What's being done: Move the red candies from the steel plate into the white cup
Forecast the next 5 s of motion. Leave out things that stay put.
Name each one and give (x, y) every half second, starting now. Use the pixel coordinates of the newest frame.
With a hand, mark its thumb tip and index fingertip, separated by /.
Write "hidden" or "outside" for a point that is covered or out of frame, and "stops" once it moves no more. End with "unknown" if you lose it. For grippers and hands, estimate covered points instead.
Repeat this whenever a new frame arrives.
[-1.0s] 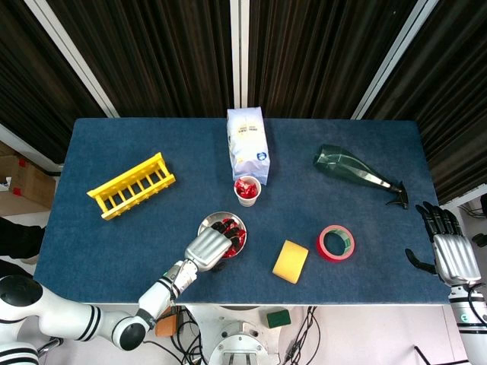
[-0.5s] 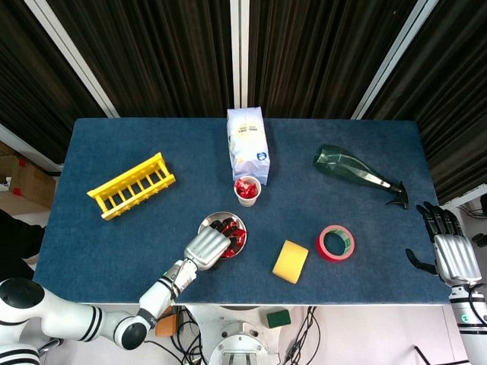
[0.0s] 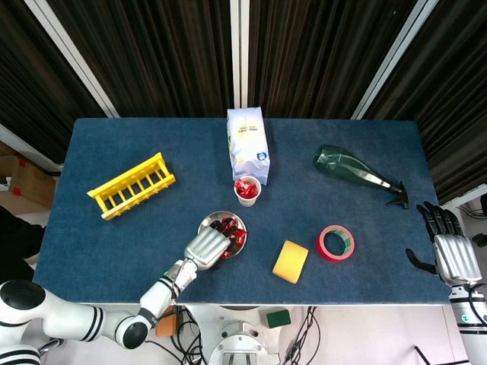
red wrapped candy: (225, 251) (222, 249) (222, 248) (221, 247) (225, 232) hidden hidden hidden (246, 186) (240, 185) (240, 185)
left robot hand: (221, 256)/(234, 240) (220, 252)/(231, 238) (219, 251)/(229, 237) (219, 251)/(229, 236) (222, 240)/(232, 227) (233, 213)/(240, 199) (244, 197)/(251, 182) (247, 196)/(254, 181) (241, 197)/(250, 178) (225, 209)/(232, 189) (205, 245)/(213, 226)

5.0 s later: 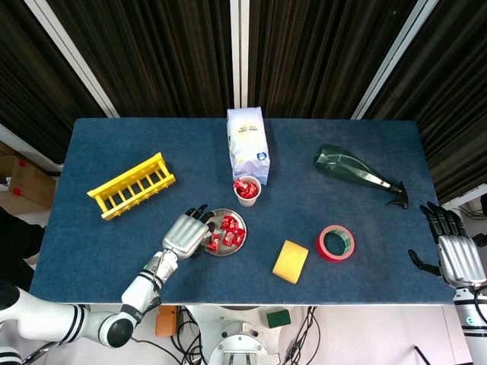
red wrapped candy: (214, 243) (214, 243) (214, 243) (216, 244) (217, 245) (219, 238) (229, 211) (238, 190) (242, 189) stops
left robot hand: (205, 245)/(213, 226) (210, 248)/(218, 230) (211, 248)/(219, 230) (212, 248)/(220, 232) (213, 248)/(221, 233) (216, 242)/(223, 225) (225, 216)/(231, 197) (235, 194)/(241, 177) (238, 194)/(244, 177) (237, 196)/(245, 176) (215, 207)/(225, 182)

